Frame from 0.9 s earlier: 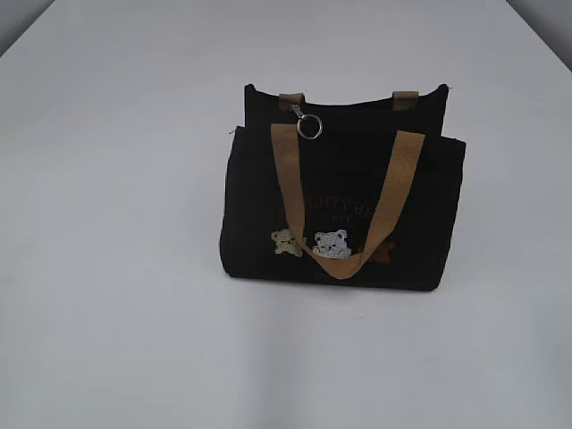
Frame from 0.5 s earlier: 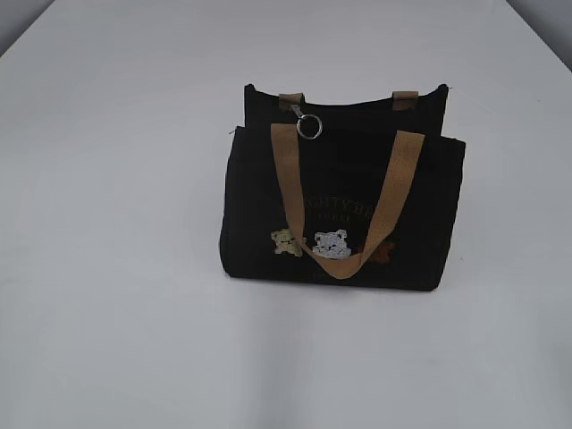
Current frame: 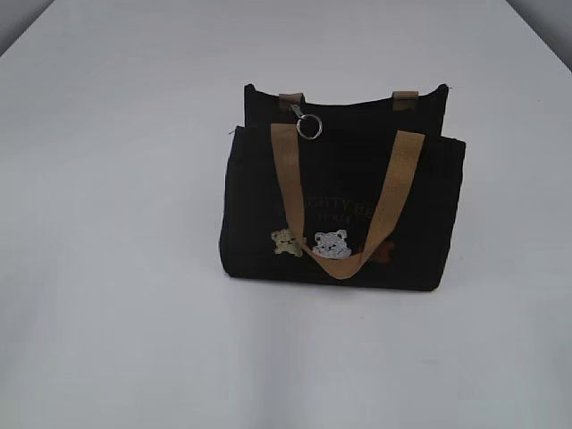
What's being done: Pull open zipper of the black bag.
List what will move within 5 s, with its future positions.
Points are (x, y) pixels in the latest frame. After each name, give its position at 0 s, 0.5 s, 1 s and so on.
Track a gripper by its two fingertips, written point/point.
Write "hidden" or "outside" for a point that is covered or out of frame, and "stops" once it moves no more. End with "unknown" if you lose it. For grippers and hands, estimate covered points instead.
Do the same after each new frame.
robot's left gripper: outside outside (148, 163)/(162, 172) (173, 188)/(176, 189) (195, 170)/(214, 193) (242, 161)/(259, 181) (264, 165)/(267, 168) stops
robot's right gripper: outside outside outside outside outside outside (541, 183)/(562, 161) (359, 95)/(369, 77) (307, 124)/(315, 104) (306, 119)/(308, 115) (390, 99)/(391, 99)

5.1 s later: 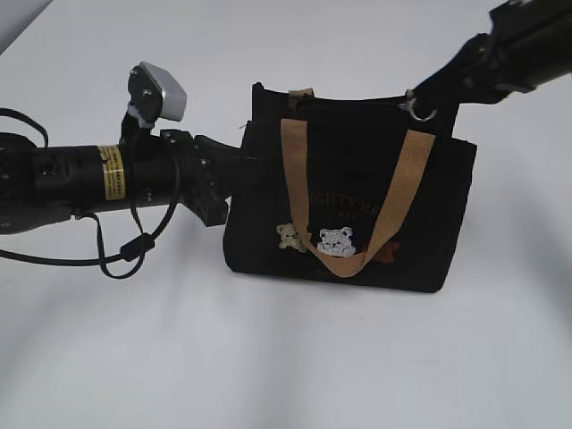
robot's left gripper: (267, 164)/(270, 167) (260, 174)/(268, 182) (205, 167)/(226, 168) (130, 227)/(149, 227) (53, 191)/(74, 200) outside/(3, 196) outside outside outside stops
robot's right gripper: (418, 99)/(418, 99) (462, 115)/(476, 116) (490, 131)/(511, 139) outside outside outside outside stops

